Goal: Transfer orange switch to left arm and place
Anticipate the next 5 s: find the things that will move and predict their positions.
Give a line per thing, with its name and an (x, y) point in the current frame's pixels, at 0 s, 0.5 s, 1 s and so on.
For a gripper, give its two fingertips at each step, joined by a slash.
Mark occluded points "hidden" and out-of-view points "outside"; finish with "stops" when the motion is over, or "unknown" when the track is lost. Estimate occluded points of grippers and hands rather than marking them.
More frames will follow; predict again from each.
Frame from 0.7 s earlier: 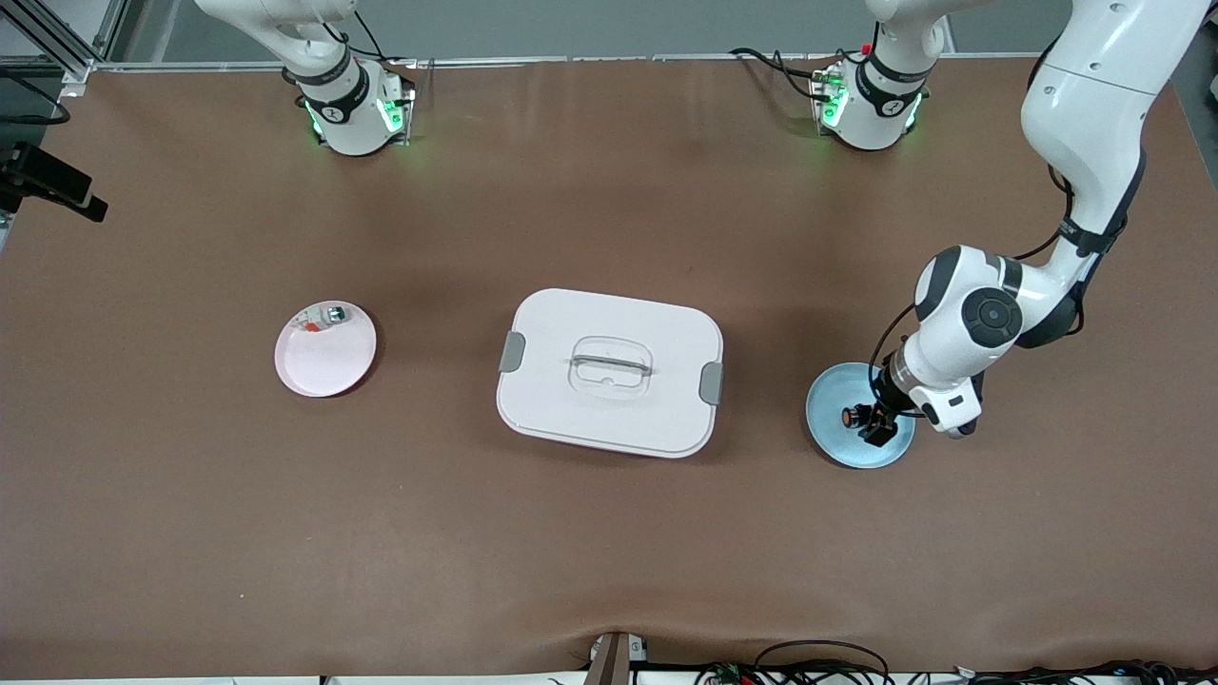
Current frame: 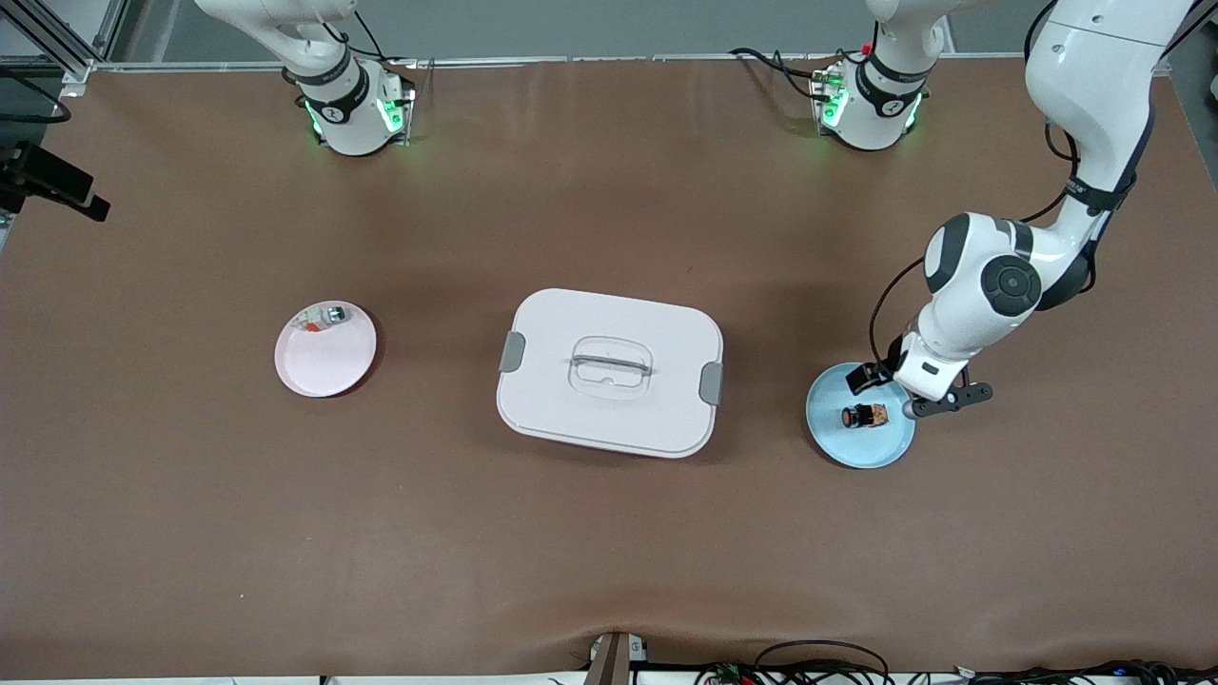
robot's left gripper: (856, 390)/(902, 378) (866, 386)/(917, 387) (881, 389)/(933, 391) (900, 380)/(955, 382) (927, 359)/(986, 361) (977, 344)/(1043, 344) (988, 324)/(1058, 323) (1004, 299)/(1079, 298) (999, 287)/(1075, 288) (1015, 269)/(1094, 270) (1025, 256)/(1106, 257)

